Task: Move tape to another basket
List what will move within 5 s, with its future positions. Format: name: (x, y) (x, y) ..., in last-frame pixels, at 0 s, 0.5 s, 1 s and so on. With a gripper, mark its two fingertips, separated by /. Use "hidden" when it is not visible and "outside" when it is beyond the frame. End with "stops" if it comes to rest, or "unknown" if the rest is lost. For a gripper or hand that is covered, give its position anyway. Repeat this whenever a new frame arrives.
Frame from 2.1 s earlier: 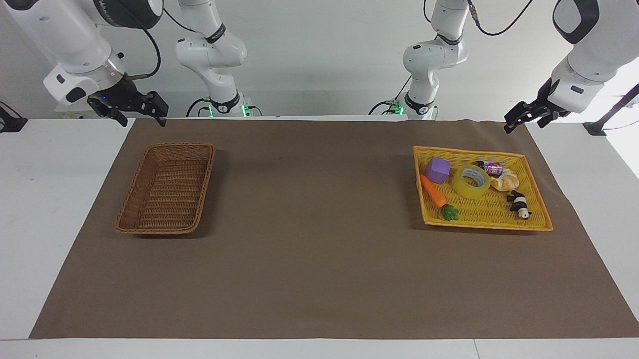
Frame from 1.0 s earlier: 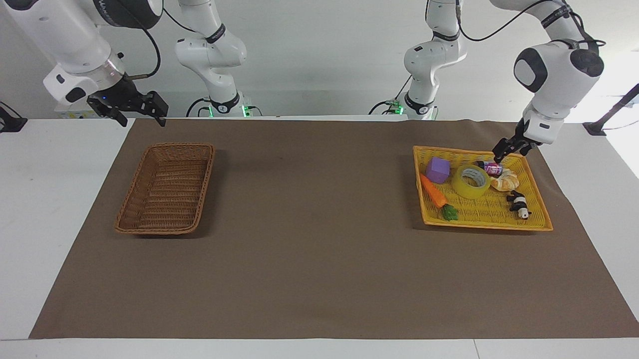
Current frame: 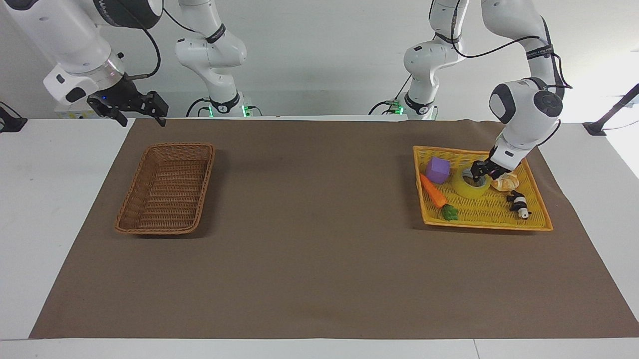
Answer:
yellow tape roll: (470, 182) (470, 182) (470, 182) (468, 181) (475, 171) (401, 160) (368, 155) (364, 155) stops
robot's left gripper: (476, 181)/(494, 178) (474, 182)/(491, 181) (470, 185)/(486, 184) (474, 185)/(480, 184) (492, 173)/(497, 172) (404, 162)/(409, 160) (377, 159)/(382, 158) (370, 157)/(376, 156) stops
robot's right gripper: (127, 123)/(162, 123) (127, 123)/(162, 123) (127, 123)/(162, 123) (127, 123)/(162, 123) (127, 123)/(162, 123) (146, 124)/(181, 120) (215, 140)/(241, 123) (281, 150)/(301, 131) (303, 154)/(319, 135) (323, 154)/(338, 137) (338, 150)/(355, 134)

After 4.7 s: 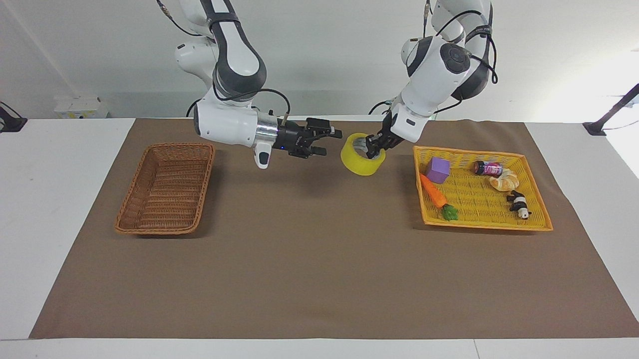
yellow tape roll: (362, 155) (362, 155) (362, 155) (363, 155) (363, 154) (362, 153) (351, 157) (291, 166) (206, 175) (176, 177) (176, 180)
robot's left gripper: (370, 157)/(375, 156) (370, 157)/(375, 156) (369, 157)/(374, 156) (369, 157)/(374, 156) (370, 157)/(375, 155) (368, 156)/(376, 154) (402, 134)/(424, 126) (493, 135)/(519, 127) (519, 131)/(545, 125) (514, 130)/(541, 124) (525, 124)/(553, 118)
robot's right gripper: (327, 152)/(341, 135) (340, 151)/(357, 135) (341, 160)/(357, 143) (343, 162)/(359, 145) (349, 159)/(358, 148) (348, 158)/(357, 147) (344, 159)/(353, 149) (283, 171)/(289, 160) (186, 173)/(191, 165) (158, 177)/(164, 170) (165, 181)/(171, 172)

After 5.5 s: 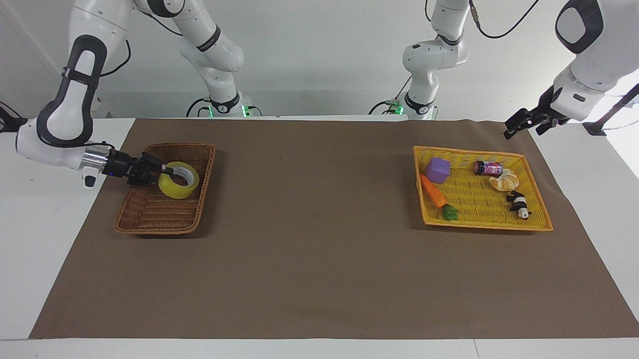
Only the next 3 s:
robot's right gripper: (167, 181)/(173, 173) (161, 183)/(172, 169) (147, 183)/(161, 168) (152, 177)/(175, 161) (145, 161)/(177, 150) (126, 141)/(162, 138) (124, 139)/(160, 138)

